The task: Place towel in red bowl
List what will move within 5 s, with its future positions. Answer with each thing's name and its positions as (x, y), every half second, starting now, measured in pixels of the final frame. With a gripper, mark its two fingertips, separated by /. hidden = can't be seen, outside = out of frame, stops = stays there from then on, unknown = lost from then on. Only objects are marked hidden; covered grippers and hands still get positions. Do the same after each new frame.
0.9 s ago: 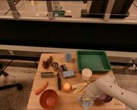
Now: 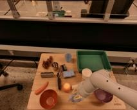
light blue towel: (76, 98) (71, 98) (66, 99) (61, 100) (56, 100) (52, 99) (49, 99) (48, 98) (48, 98) (48, 99) (48, 100)
robot's right gripper: (74, 98)/(73, 93) (70, 98)/(68, 93) (65, 100)/(63, 95) (59, 102)/(57, 96) (55, 101)/(52, 96) (50, 100)/(47, 94) (46, 101)/(44, 95) (45, 101)/(43, 95) (45, 100)/(44, 95) (47, 104)/(43, 92) (49, 108)/(43, 90)

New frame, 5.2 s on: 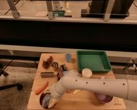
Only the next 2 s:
robot's right gripper: (50, 108)/(43, 90) (50, 107)/(44, 89) (54, 103)/(48, 85) (58, 99)/(53, 80) (63, 96)/(60, 77)

